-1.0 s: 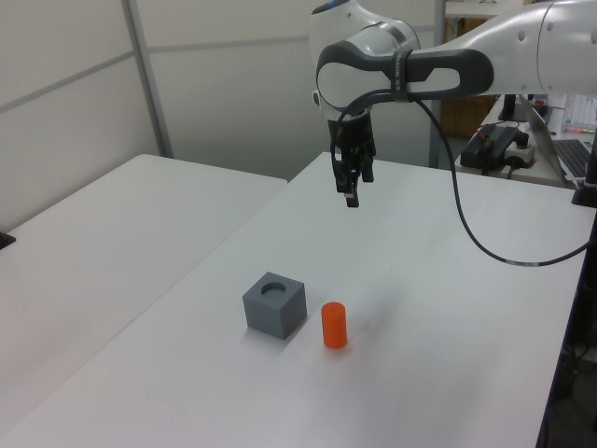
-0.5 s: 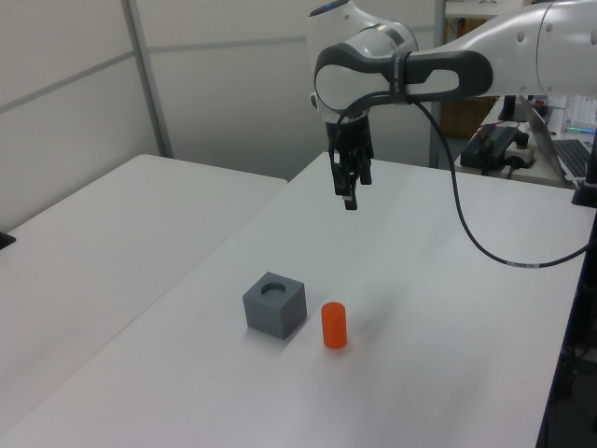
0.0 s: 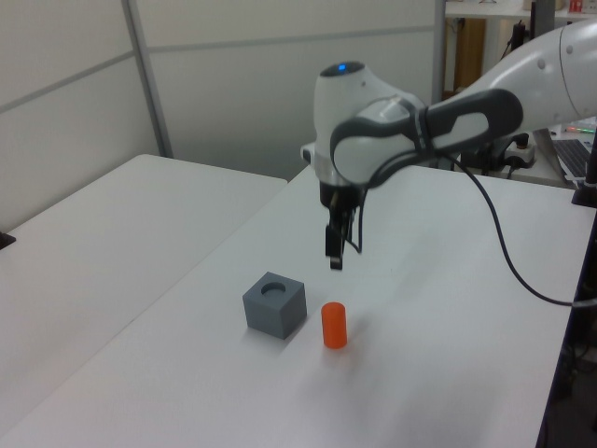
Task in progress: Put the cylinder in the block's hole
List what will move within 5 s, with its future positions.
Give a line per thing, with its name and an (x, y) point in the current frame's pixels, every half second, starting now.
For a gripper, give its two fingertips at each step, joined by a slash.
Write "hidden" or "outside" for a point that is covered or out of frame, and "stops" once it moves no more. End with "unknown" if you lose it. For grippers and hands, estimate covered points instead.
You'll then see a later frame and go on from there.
orange cylinder: (334, 325) (334, 325) (334, 325) (310, 301) (283, 260) (262, 265) (259, 272) (265, 275) (273, 278) stops
gripper: (346, 240)/(337, 267) (341, 288)/(336, 318) (337, 305)/(334, 332) (313, 288)/(310, 305) (287, 243)/(280, 257) (267, 249)/(258, 263) (263, 257)/(255, 271) (271, 260)/(263, 274) (278, 258)/(268, 276) (320, 214)/(306, 237) (356, 193)/(338, 216)

